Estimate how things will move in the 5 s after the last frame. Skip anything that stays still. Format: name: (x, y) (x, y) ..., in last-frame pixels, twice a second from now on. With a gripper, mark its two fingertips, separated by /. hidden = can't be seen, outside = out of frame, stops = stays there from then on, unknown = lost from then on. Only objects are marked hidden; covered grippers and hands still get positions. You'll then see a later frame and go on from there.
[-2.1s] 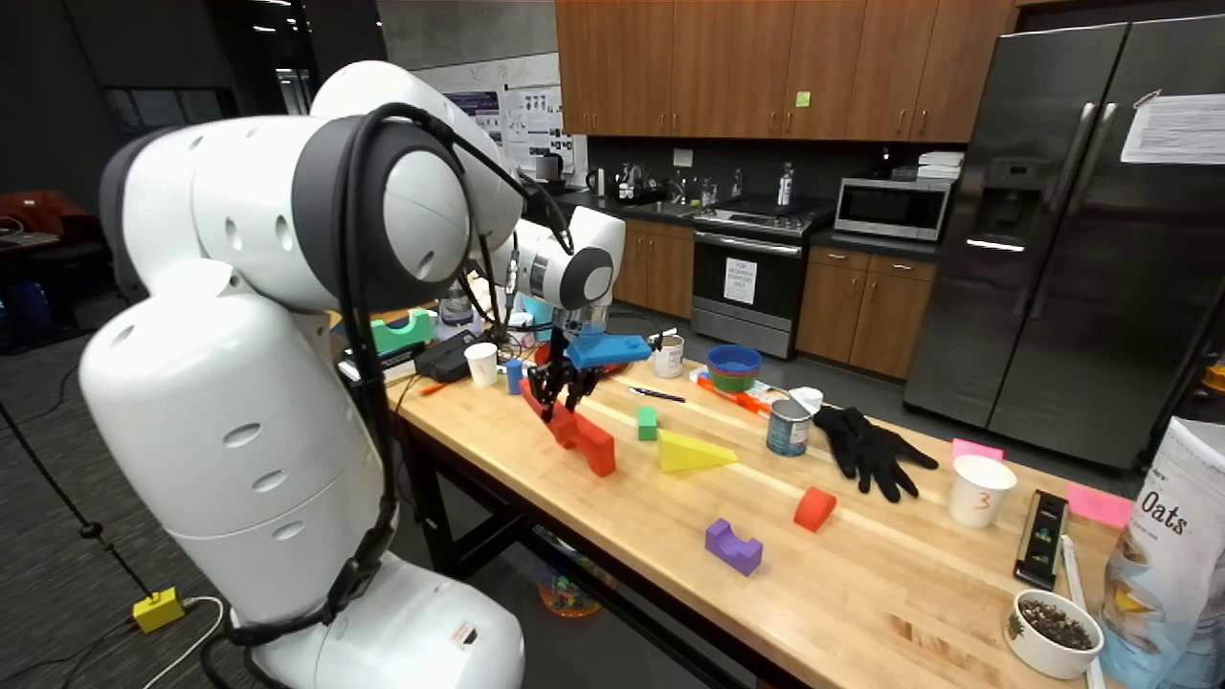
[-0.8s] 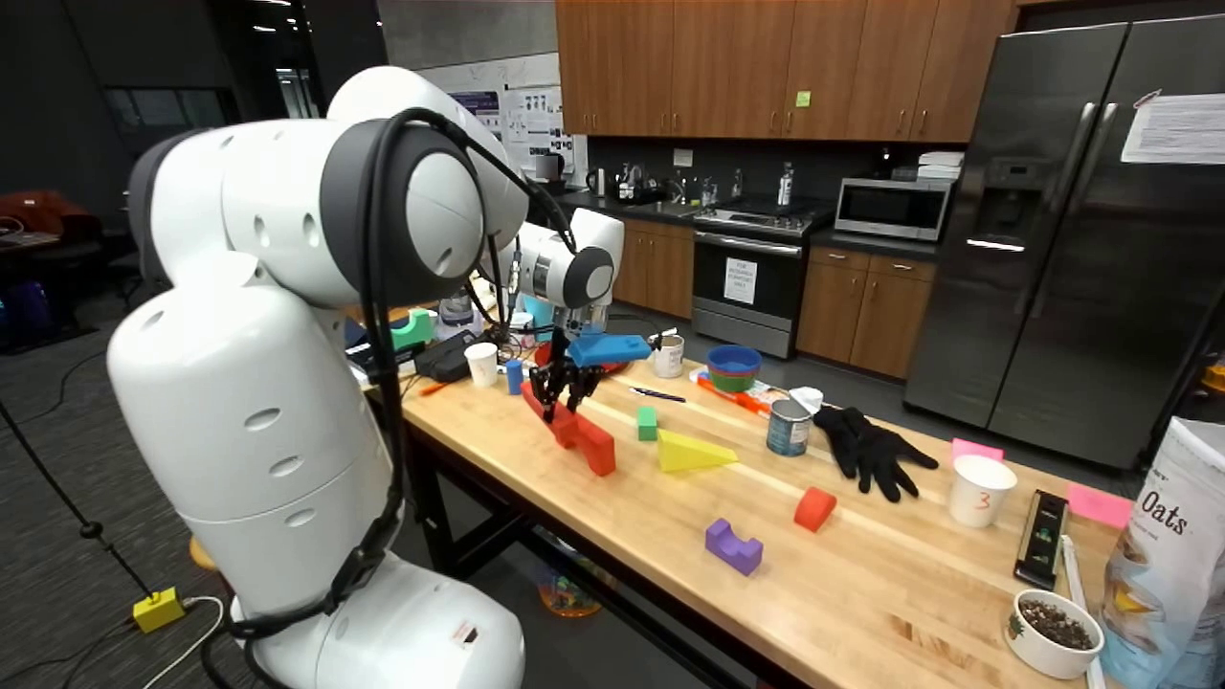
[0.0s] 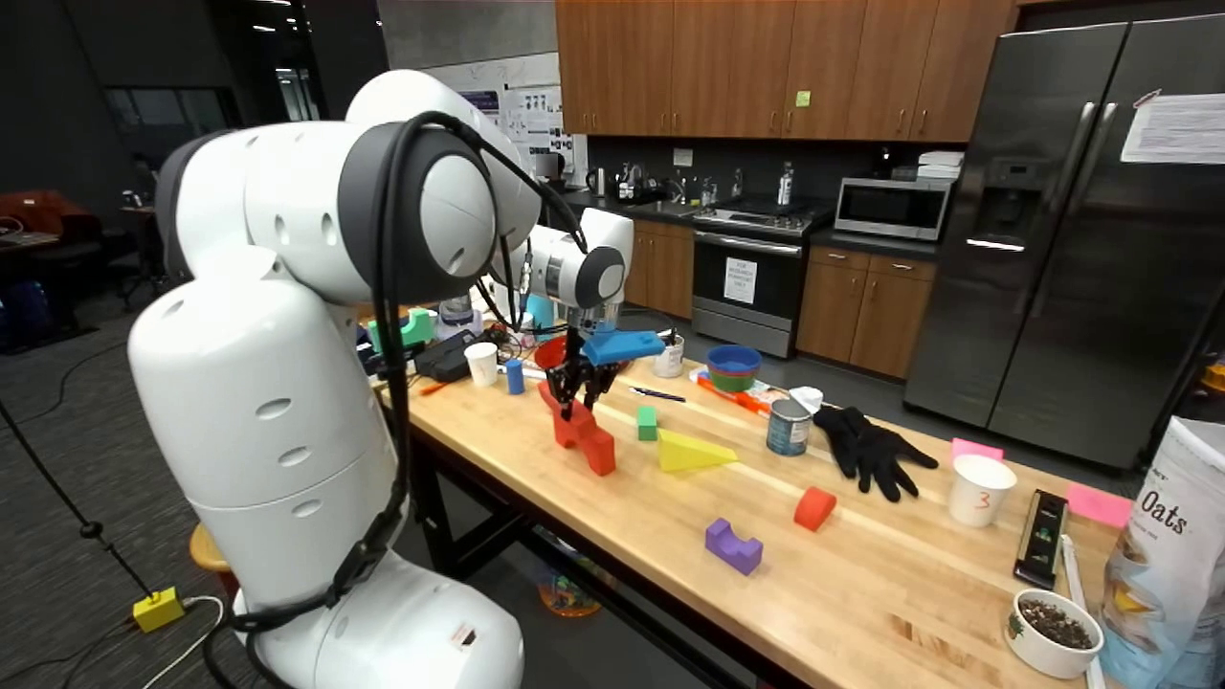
gripper: (586, 416)/(567, 420) (593, 414)/(576, 418) (600, 417)/(583, 422) (603, 415)/(582, 421) (610, 406)/(574, 416) (619, 408)/(583, 418) (625, 409)/(585, 419) (617, 423)/(570, 431) (603, 479)/(550, 488) stops

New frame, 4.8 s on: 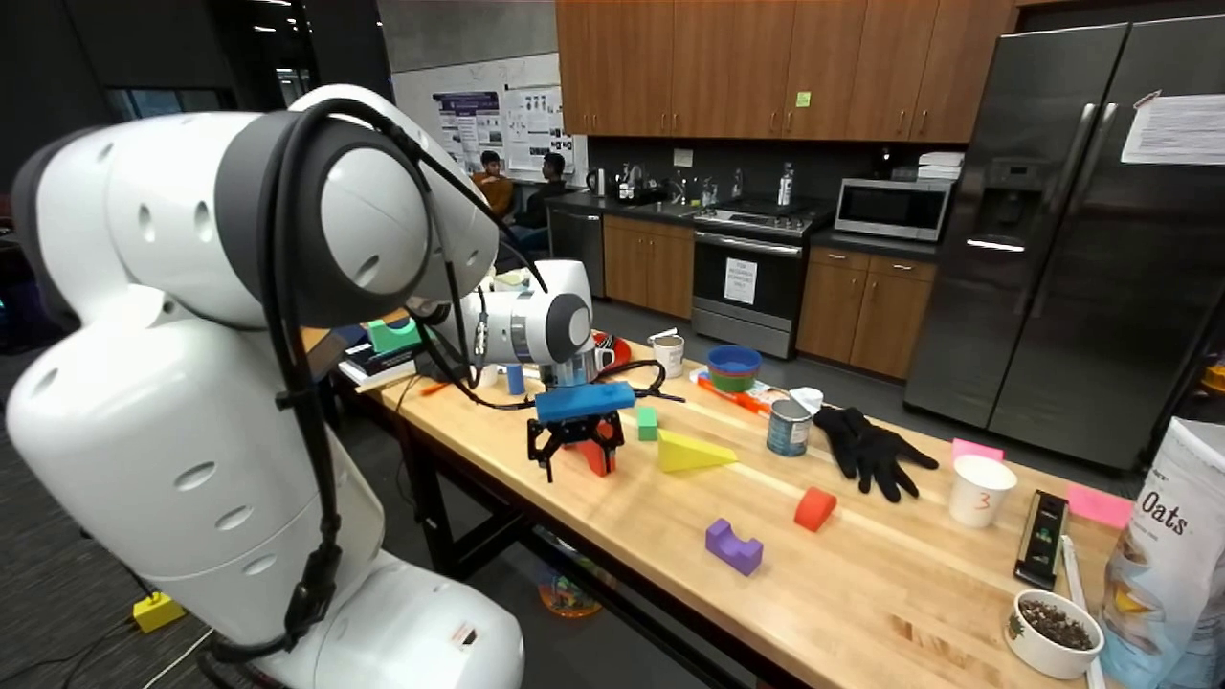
gripper: (606, 471)/(554, 480) (627, 496)/(573, 509) (710, 551)/(645, 582) (724, 528)/(660, 562) (739, 395)/(683, 455) (734, 443)/(683, 491) (751, 446)/(702, 489) (748, 398)/(708, 445) (715, 339)/(687, 388) (724, 372)/(686, 413) (737, 378)/(691, 407)

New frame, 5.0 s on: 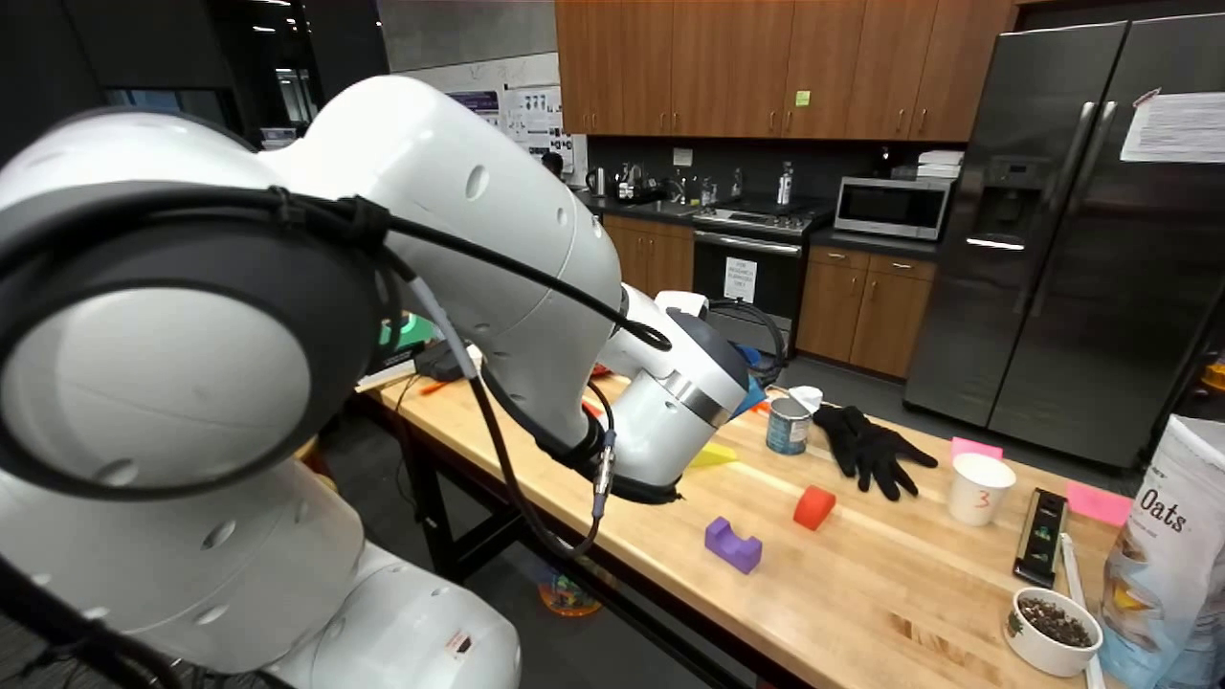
gripper: (737, 378)/(691, 407) (720, 349)/(670, 371) (691, 278)/(636, 293) (683, 278)/(627, 289) (658, 226)/(597, 231) (654, 233)/(593, 234) (622, 275)/(566, 266) (627, 284)/(571, 273) (622, 276)/(566, 271) (579, 232)/(522, 246) (550, 221)/(495, 240)

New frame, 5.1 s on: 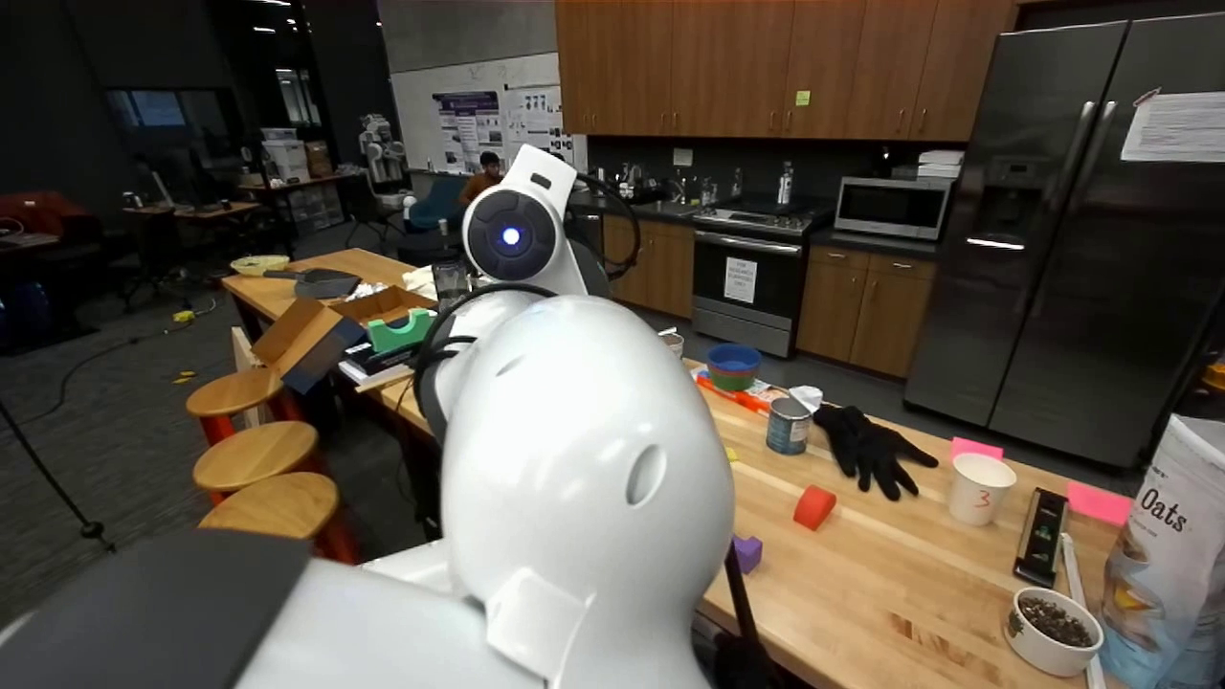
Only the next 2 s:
gripper: (553, 223)/(498, 242) (558, 229)/(501, 243) (576, 239)/(519, 247) (614, 245)/(556, 244) (710, 300)/(652, 275)

